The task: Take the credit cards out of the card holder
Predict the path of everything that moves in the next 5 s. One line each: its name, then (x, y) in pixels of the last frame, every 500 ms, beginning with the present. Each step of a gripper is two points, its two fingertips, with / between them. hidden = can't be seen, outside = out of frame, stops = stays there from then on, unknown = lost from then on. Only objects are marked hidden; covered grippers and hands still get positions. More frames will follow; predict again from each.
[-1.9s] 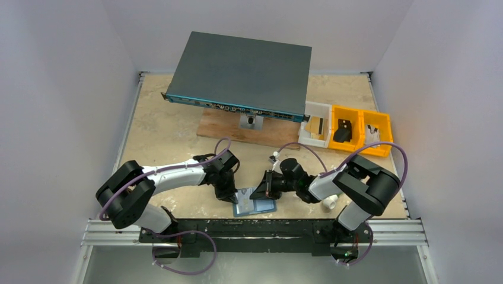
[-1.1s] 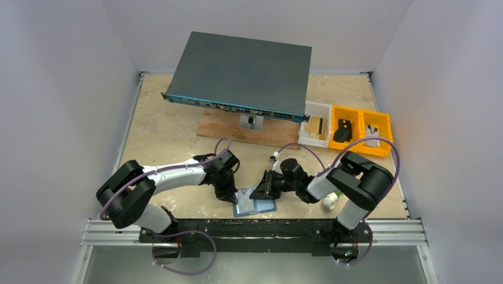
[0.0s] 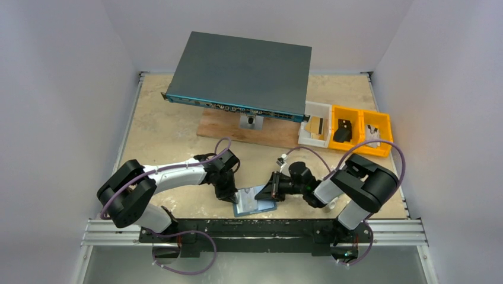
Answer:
silver credit card: (248, 200) (248, 200) (248, 200) (249, 199) (255, 197) (263, 192) (273, 182) (285, 173) hidden hidden hidden
robot's left gripper: (235, 201)/(236, 201) (235, 201)/(236, 201) (235, 201)/(236, 201) (235, 201)/(236, 201) (235, 201)/(236, 201) (233, 200)/(234, 199) (228, 187)/(240, 185) (225, 184)/(243, 184) stops
robot's right gripper: (255, 196)/(256, 197) (257, 195)/(259, 197) (253, 195)/(256, 197) (252, 197)/(253, 197) (259, 193)/(260, 193) (267, 190)/(268, 190) (275, 179)/(275, 179) (301, 163)/(302, 163) (347, 133)/(347, 134) (377, 127)/(378, 127) (376, 124)/(377, 125)

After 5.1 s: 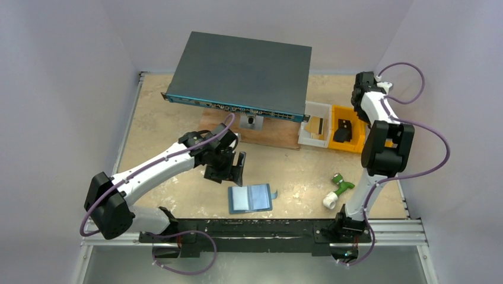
robot's left gripper: (222, 181)/(241, 184) (221, 181)/(241, 182) (217, 185)/(237, 185) (216, 192)/(235, 189) (211, 203)/(230, 199) (213, 206)/(231, 202) (222, 206)/(235, 202) (228, 204)/(229, 204) (229, 200)/(230, 200) (233, 194)/(234, 194) (241, 194)/(241, 194)
robot's right gripper: (373, 124)/(377, 125) (362, 113)/(382, 122) (346, 114)/(370, 124) (309, 142)/(333, 147) (283, 179)/(305, 181) (264, 189)/(285, 188) (261, 194)/(278, 193) (268, 194)/(273, 193) (269, 193)/(271, 193) (264, 193)/(266, 193) (257, 194)/(258, 193)

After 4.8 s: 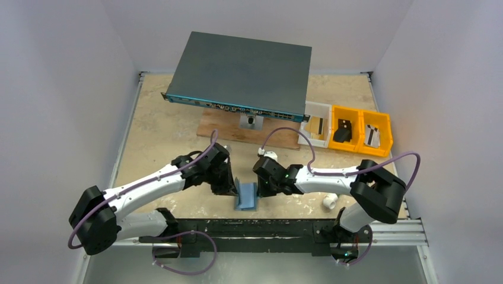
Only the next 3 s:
robot's left gripper: (237, 194)/(238, 194) (244, 195)/(247, 194) (243, 195)/(251, 194) (245, 194)/(246, 194) (245, 196)/(245, 196) (244, 196)/(245, 196) (239, 189)/(241, 189)
robot's right gripper: (258, 194)/(260, 193) (257, 194)/(258, 193) (256, 193)/(261, 193) (257, 190)/(262, 189) (253, 191)/(258, 190) (249, 193)/(252, 193) (246, 191)/(251, 191)

